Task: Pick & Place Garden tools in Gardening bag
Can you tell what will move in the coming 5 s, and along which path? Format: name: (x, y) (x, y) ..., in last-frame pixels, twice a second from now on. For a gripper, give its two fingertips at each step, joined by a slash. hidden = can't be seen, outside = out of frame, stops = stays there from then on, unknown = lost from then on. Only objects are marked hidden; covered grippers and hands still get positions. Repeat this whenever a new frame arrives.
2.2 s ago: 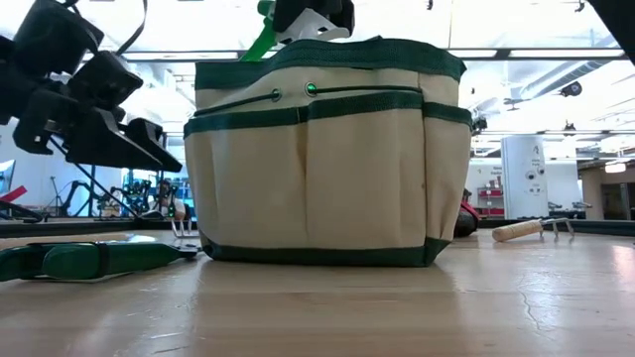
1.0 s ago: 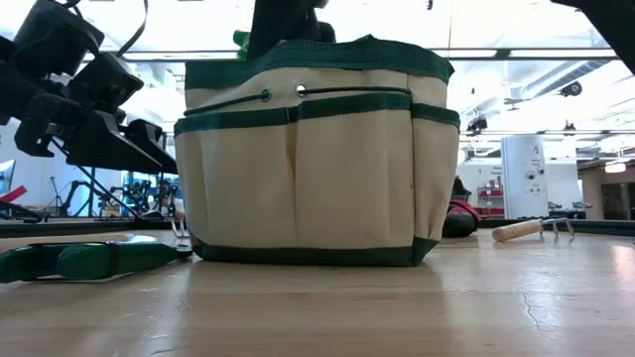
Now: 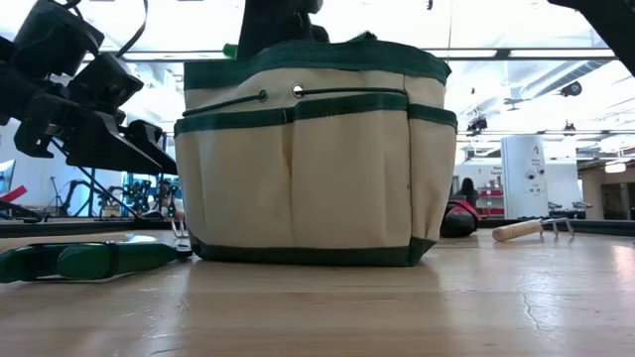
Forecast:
red and black gloves: (454, 219) (454, 219) (454, 219) (454, 219) (454, 219) (454, 219) (454, 219) (454, 219) (454, 219) (455, 217) (475, 209)
robot's right gripper: (250, 61)/(258, 74) (243, 48)/(257, 69) (267, 1)/(277, 30) (352, 10)/(356, 26) outside/(368, 6) (427, 46)/(429, 49) (438, 120)/(443, 121) (418, 149)/(431, 154) (429, 172)/(464, 182) (419, 204)/(455, 213) (453, 234)/(489, 233)

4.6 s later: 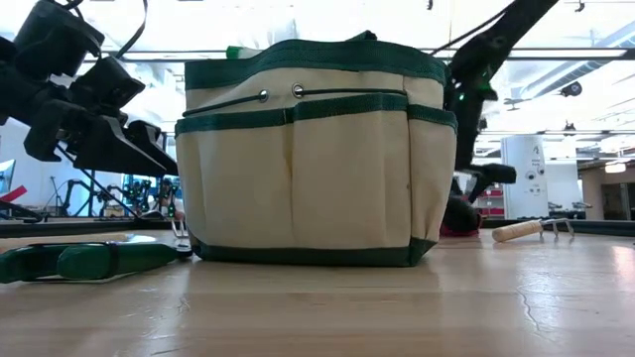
red and black gloves: (455, 216) (480, 207) (490, 206) (494, 204) (480, 188) hidden (415, 28) (417, 24) (433, 12) (466, 0) (440, 0)
robot's right gripper: (423, 214)/(459, 221) (460, 234)/(495, 233) (482, 234)/(500, 232) (488, 234)/(495, 233) (469, 213)/(475, 213) (408, 116)/(411, 119) (387, 37)/(389, 41) (383, 27)/(384, 31) outside outside outside

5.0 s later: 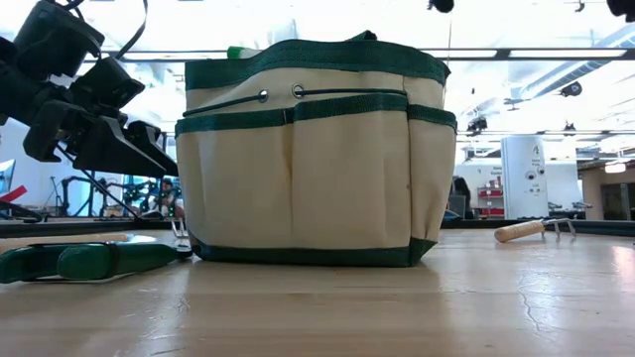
red and black gloves: (440, 0) (407, 0) (382, 8) (357, 16) (347, 25) (337, 35) (344, 24) (342, 28) (338, 36) (343, 47) (351, 59)
robot's right gripper: outside outside outside outside (314, 4)/(315, 11) (311, 18)/(312, 24) (314, 11)/(314, 18) outside (312, 22)/(312, 28) (313, 33)/(314, 39) (317, 74)/(318, 79)

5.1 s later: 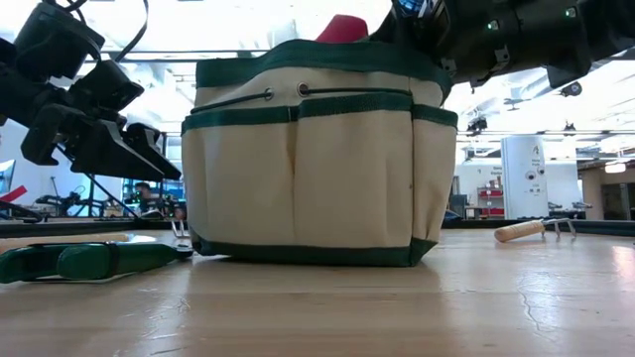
red and black gloves: (352, 61) (353, 64) (349, 78) hidden hidden hidden hidden hidden hidden hidden hidden
robot's right gripper: (317, 77)/(318, 81) (317, 76)/(319, 87) (326, 85)/(328, 103) (335, 90)/(337, 106) (370, 84)/(367, 98) (427, 63)/(421, 75) (527, 34)/(536, 52) outside outside outside outside

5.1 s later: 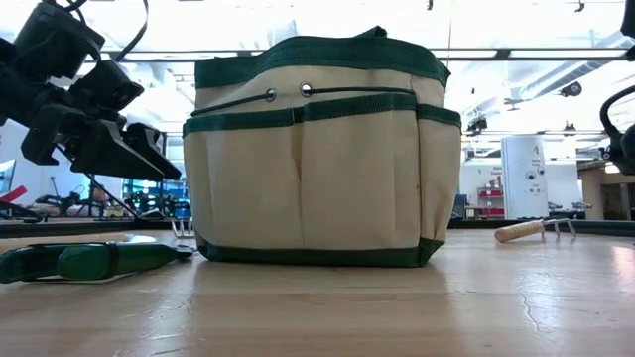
green-handled long-blade snips: hidden hidden hidden (625, 209) (583, 164) (544, 133) (556, 84) (555, 57) (522, 52) (490, 47) (458, 38)
robot's right gripper: outside outside outside outside (573, 168)/(573, 168) (501, 120)/(502, 120) (548, 47)/(548, 48) (560, 48)/(559, 49) (522, 24)/(521, 26) (475, 20)/(474, 21) (440, 25)/(440, 26)

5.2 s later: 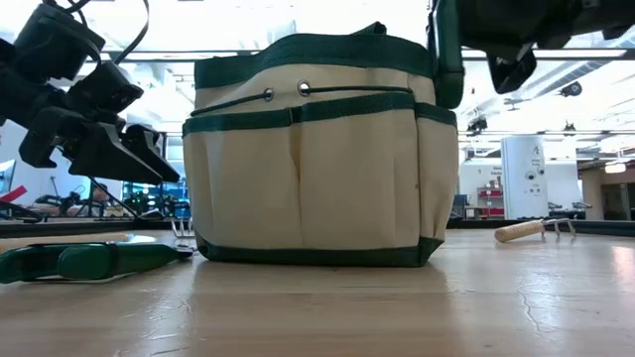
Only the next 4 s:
beige and green gardening bag: (320, 151) (313, 152) (307, 153) (305, 154) (304, 155) (304, 155) (307, 153) (306, 154) (302, 155)
green-handled long-blade snips: (446, 35) (422, 61) (413, 81) (414, 93) (413, 111) (411, 127) (413, 134) (412, 135) (407, 131)
robot's right gripper: (427, 27)/(427, 29) (407, 61)/(407, 62) (398, 82)/(398, 83) (405, 92)/(405, 93) (408, 118)/(408, 118) (406, 121)/(406, 121) (409, 136)/(410, 137) (411, 141)/(412, 142) (404, 129)/(409, 137)

